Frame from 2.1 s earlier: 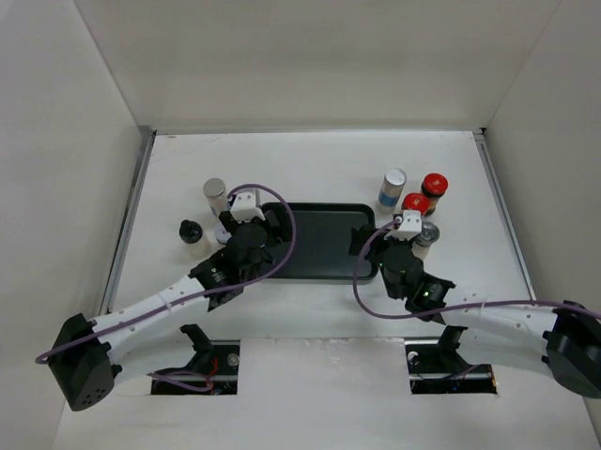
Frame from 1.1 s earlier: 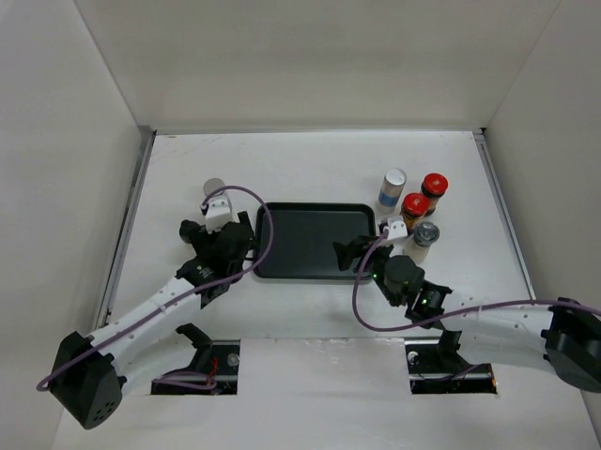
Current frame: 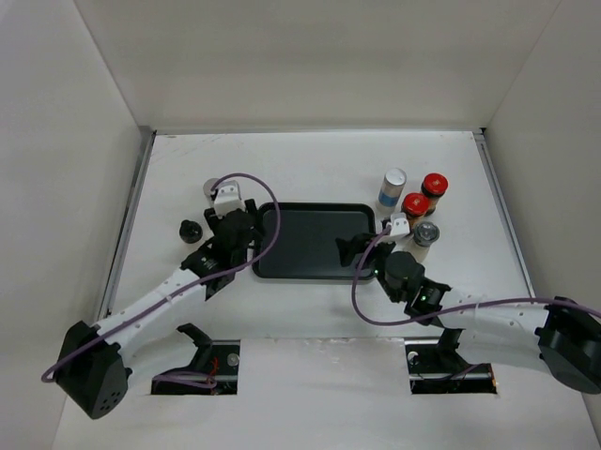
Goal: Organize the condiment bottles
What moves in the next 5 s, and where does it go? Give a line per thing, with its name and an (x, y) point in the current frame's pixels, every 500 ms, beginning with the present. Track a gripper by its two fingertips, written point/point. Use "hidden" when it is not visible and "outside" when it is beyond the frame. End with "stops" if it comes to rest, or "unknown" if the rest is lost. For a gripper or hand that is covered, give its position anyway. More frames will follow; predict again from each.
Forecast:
grinder bottle with gray cap: (423, 241) (423, 241) hidden (420, 241) (419, 241) (377, 227) (321, 213) (305, 210) stops
robot's left gripper: (231, 220)/(253, 215) (261, 209)/(281, 207) (255, 198)/(289, 194) (248, 219)/(280, 217) (244, 223)/(275, 220) (238, 222)/(268, 217) (228, 225)/(258, 218) (225, 226)/(255, 218) (209, 220)/(242, 207) (174, 232)/(204, 211) (181, 237)/(202, 223)
robot's right gripper: (337, 238)/(361, 234) (342, 233)/(367, 230) (368, 222)/(387, 223) (414, 206)/(447, 219) (412, 221)/(440, 230) (384, 212)/(409, 216) (304, 197)/(326, 194) (289, 193)/(310, 188) (317, 195)/(349, 191) (330, 245)/(358, 239) (329, 242)/(357, 236)

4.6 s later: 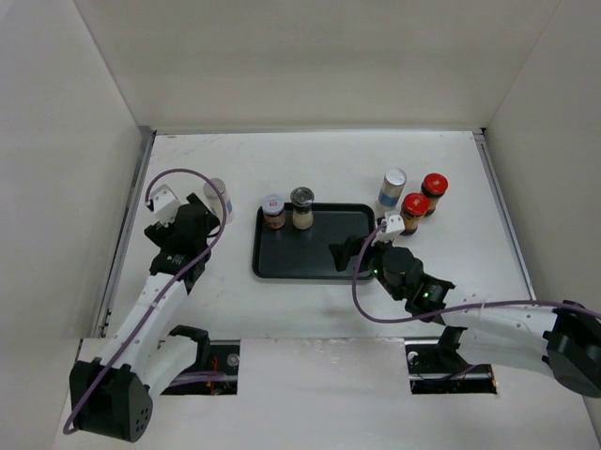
white bottle with black cap: hidden hidden (287, 251) (317, 232) (333, 214) hidden (330, 211) stops
sauce jar with red lid: (412, 213) (412, 213) (412, 213) (412, 213) (412, 213) (412, 213) (411, 214) (410, 214) (399, 227) (390, 245) (402, 254)
robot's left gripper: (174, 235)/(201, 215) (183, 236)/(200, 224) (222, 223)/(243, 217) (317, 218)/(337, 222) (325, 200)/(344, 203) (322, 196)/(354, 202) (335, 173)/(356, 176) (249, 218)/(271, 217) (231, 224)/(257, 218) (225, 226)/(252, 217) (225, 226)/(251, 217)
robot's right gripper: (330, 244)/(358, 238) (330, 242)/(357, 236) (342, 234)/(370, 231) (386, 216)/(414, 223) (387, 220)/(415, 227) (387, 223)/(416, 231) (419, 216)/(435, 224) (405, 207)/(435, 219) (404, 207)/(427, 214) (381, 195)/(396, 198) (392, 211)/(416, 218)

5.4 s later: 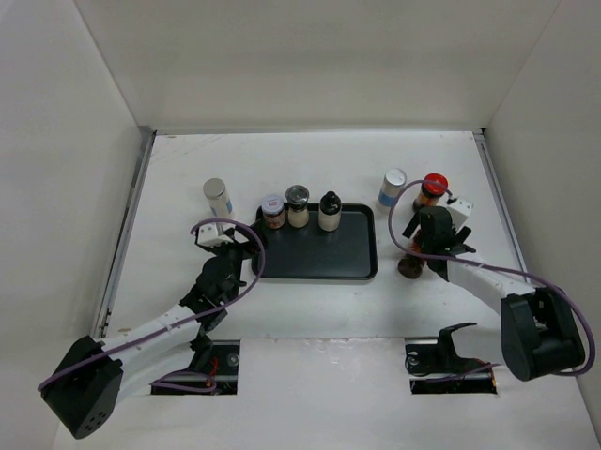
sauce jar with red lid: (413, 259) (415, 259) (408, 247) (402, 235) (392, 229) (371, 222) (354, 213) (354, 208) stops
robot's left gripper: (232, 227)/(259, 220) (234, 225)/(260, 218) (232, 226)/(258, 219) (232, 227)/(259, 220) (232, 227)/(259, 220) (232, 227)/(258, 219) (231, 226)/(257, 218) (228, 227)/(255, 219) (203, 194)/(235, 176) (200, 202)/(231, 188) (205, 196)/(225, 189)
robot's right gripper: (415, 228)/(442, 243) (411, 228)/(434, 241) (409, 227)/(431, 239) (401, 210)/(423, 219) (390, 217)/(413, 223) (360, 197)/(385, 199) (346, 198)/(370, 198) (342, 188)/(372, 189) (358, 203)/(383, 205) (340, 236)/(363, 233) (337, 240)/(361, 236)

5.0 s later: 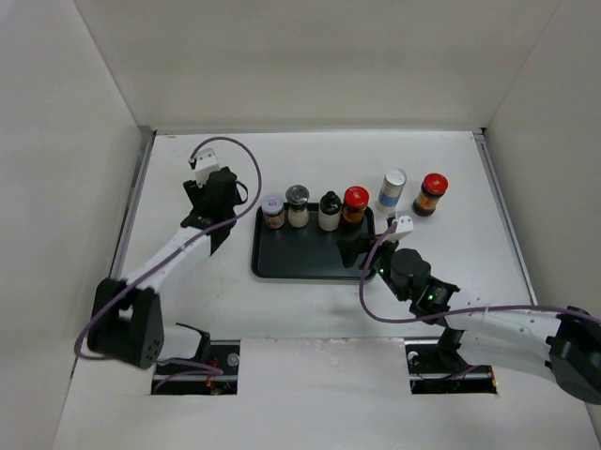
silver-lidded shaker with blue label: (392, 189) (392, 189) (392, 189) (392, 189) (392, 189) (376, 179) (329, 251) (317, 249) stops
robot's left gripper: (205, 196)/(225, 189) (256, 222)/(278, 222) (257, 233)/(284, 234) (242, 217)/(279, 215) (235, 216)/(270, 212) (208, 210)/(242, 198) (204, 219)/(236, 205) (207, 224)/(238, 209) (207, 225)/(238, 211) (212, 229)/(241, 215) (216, 230)/(245, 217)
robot's right gripper: (337, 240)/(361, 236) (360, 228)/(364, 228) (373, 194)/(398, 198) (388, 168)/(418, 177) (385, 176)/(405, 181) (365, 168)/(391, 167) (313, 235)/(334, 228) (305, 239)/(326, 231) (300, 236)/(330, 227) (418, 170)/(448, 185) (418, 176)/(447, 188)

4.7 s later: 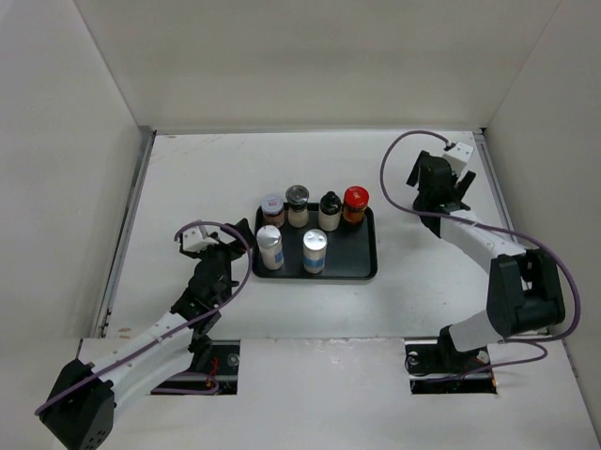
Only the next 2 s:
sauce jar with red lid: hidden (428, 194) (392, 219) (357, 244) (354, 244)
robot's left gripper: (214, 231)/(244, 218) (216, 230)/(245, 217) (216, 230)/(245, 217) (212, 231)/(241, 217) (203, 229)/(231, 210)
robot's right gripper: (424, 173)/(453, 186) (420, 184)/(441, 193) (391, 203)/(417, 209) (344, 234)/(368, 232) (336, 231)/(368, 228)

